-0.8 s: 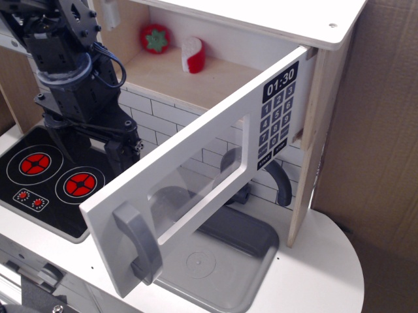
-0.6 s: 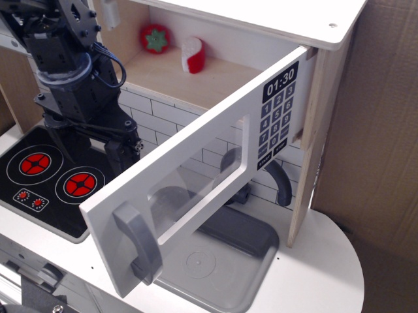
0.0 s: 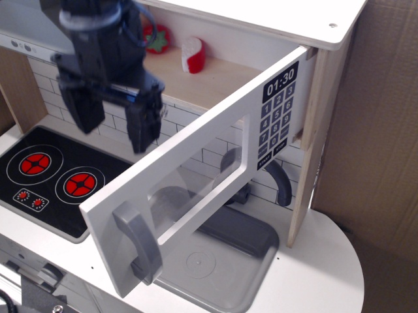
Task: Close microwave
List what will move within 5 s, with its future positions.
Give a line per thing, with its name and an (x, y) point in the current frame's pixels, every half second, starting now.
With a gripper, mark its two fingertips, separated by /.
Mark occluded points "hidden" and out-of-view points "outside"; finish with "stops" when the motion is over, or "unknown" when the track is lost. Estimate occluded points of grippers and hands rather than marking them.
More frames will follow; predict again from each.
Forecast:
white microwave door: (199, 170) (199, 170) (199, 170) (196, 167) (172, 134) (170, 123) (169, 116) (169, 116) (170, 110) (177, 92) (188, 77)
black robot gripper: (88, 132)/(139, 153) (93, 113)/(152, 127) (121, 132)/(182, 146) (131, 143)/(189, 163) (102, 113)/(153, 130) (76, 87)/(133, 105) (88, 100)/(150, 117) (126, 143)/(185, 156) (150, 157)/(203, 170) (151, 125)/(198, 140) (154, 104)/(198, 119)

